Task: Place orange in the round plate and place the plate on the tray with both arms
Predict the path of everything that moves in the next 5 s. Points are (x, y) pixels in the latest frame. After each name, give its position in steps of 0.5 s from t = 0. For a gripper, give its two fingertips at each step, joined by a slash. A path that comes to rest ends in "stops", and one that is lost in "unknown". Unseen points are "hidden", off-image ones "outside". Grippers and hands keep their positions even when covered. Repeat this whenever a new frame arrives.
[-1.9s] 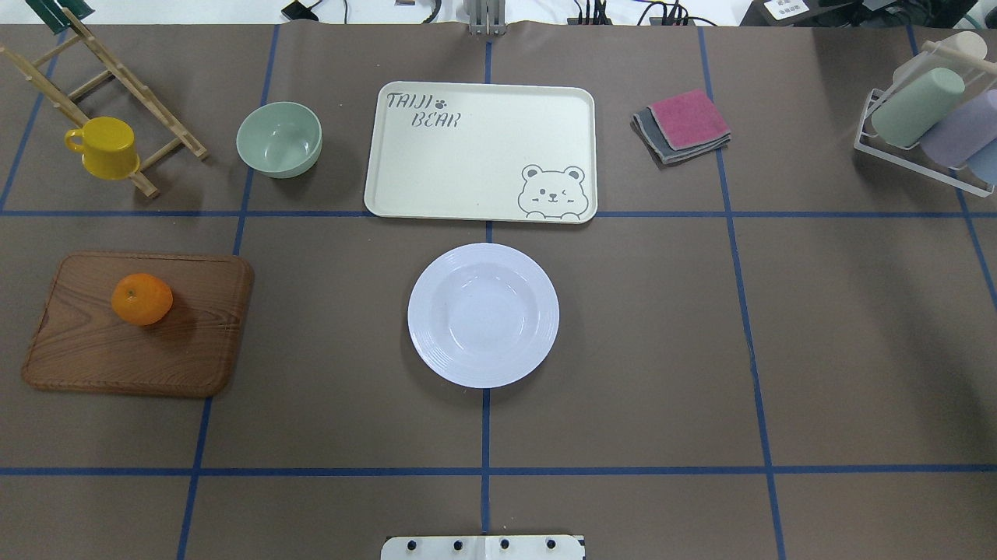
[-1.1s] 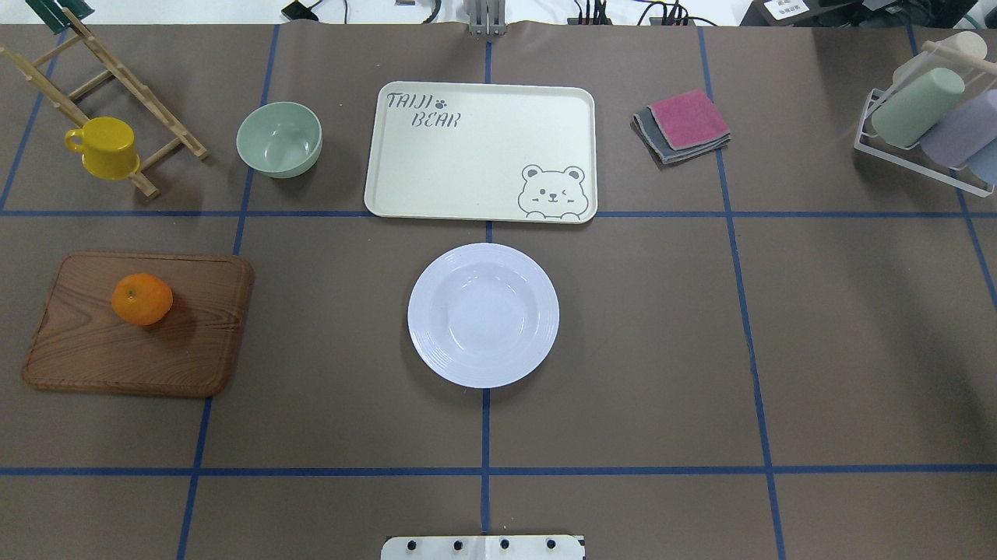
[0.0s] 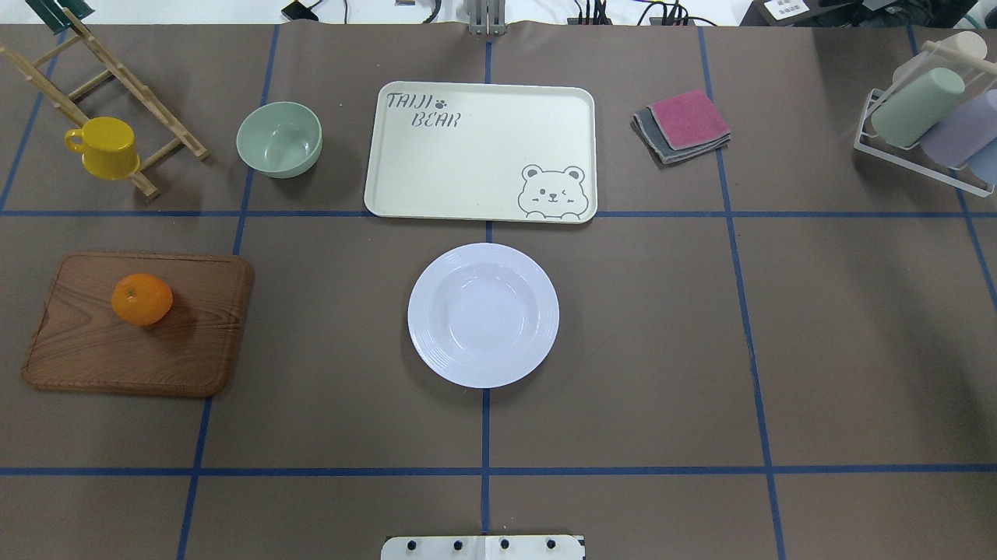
orange: (142, 299) (142, 299) (142, 299) (142, 299) (142, 299) (142, 299) (142, 299) (142, 299) (164, 298) (190, 297) (281, 295)
robot's left gripper: outside outside outside outside/(35, 219) (86, 247)/(128, 278) (115, 261)/(158, 294) (114, 266)/(157, 299) (118, 273)/(160, 305) (124, 281)/(166, 312) (149, 292)/(181, 315) (265, 262)/(306, 272)
robot's right gripper: outside outside outside outside outside (995, 207)/outside (993, 209)/outside (987, 212)/outside stops

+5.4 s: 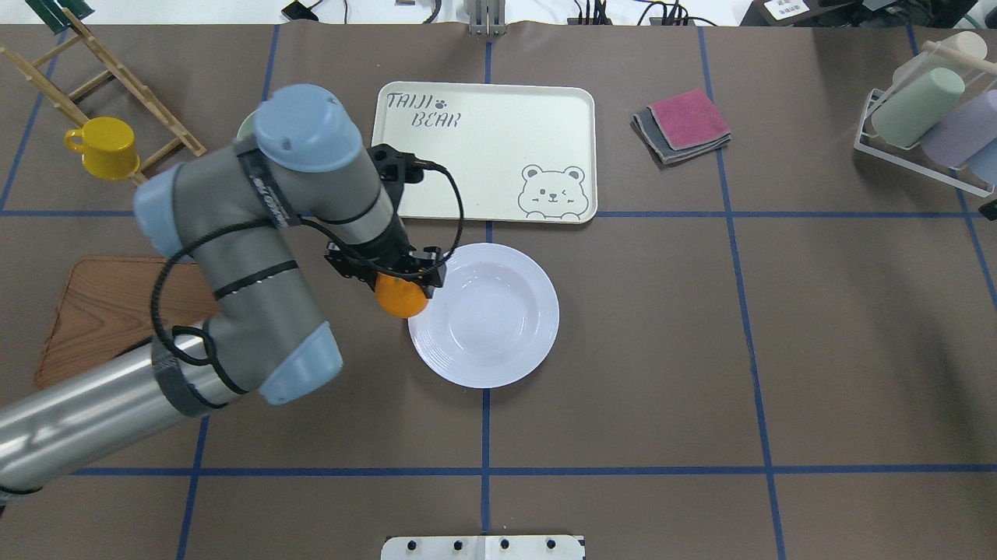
orange: (402, 292) (452, 307) (488, 317) stops
robot's left gripper: (382, 285)/(428, 291) (461, 310)/(506, 315) (463, 310)/(513, 316) (428, 286)/(488, 291) (272, 231)/(332, 250) (102, 169)/(151, 200) (38, 156)/(84, 187) stops
robot's right gripper: (979, 215)/outside (977, 217)/outside (972, 218)/outside (939, 219)/(967, 180) (811, 251)/(847, 223) (655, 290)/(702, 278) (551, 292)/(592, 316) (580, 309)/(600, 344) (561, 310)/(578, 344) (539, 310)/(556, 342) (530, 312)/(540, 331)

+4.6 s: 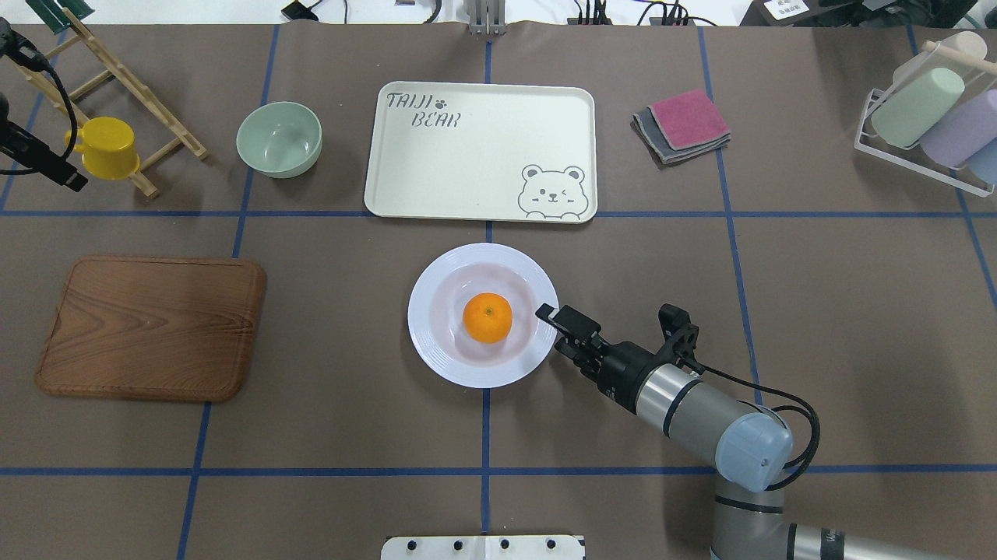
orange: (488, 317) (485, 315) (479, 275) (473, 229) (469, 173) (468, 125) (483, 128) (483, 129) stops
white round plate: (483, 314) (482, 313) (477, 284) (473, 251) (467, 193) (463, 140) (478, 142) stops
robot's right gripper: (538, 310)/(556, 341) (529, 314)/(537, 329) (528, 316)/(529, 318) (527, 269)/(528, 271) (509, 199)/(510, 201) (502, 161)/(503, 164) (511, 165)/(512, 167) (511, 163)/(513, 169) (509, 149)/(519, 188) (518, 158)/(525, 200) (550, 198)/(565, 236)

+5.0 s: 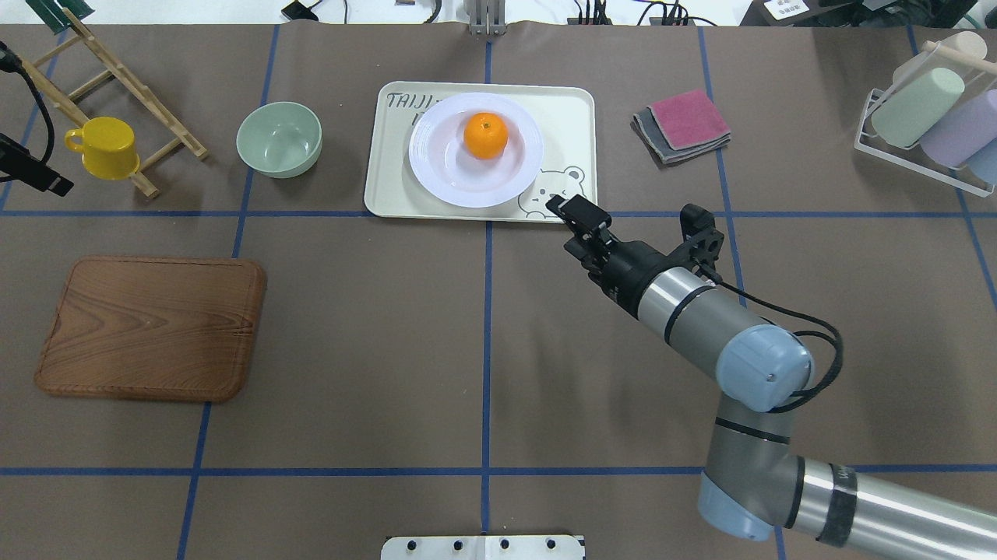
robot's left gripper: (19, 155)/(65, 188) (12, 149)/(58, 182) (1, 141)/(46, 177) outside outside outside outside outside outside stops
robot's right gripper: (550, 198)/(565, 236) (624, 193)/(658, 218) (772, 159)/(813, 160) (868, 178)/(911, 158) (976, 191)/outside outside outside outside outside outside (995, 215)/outside

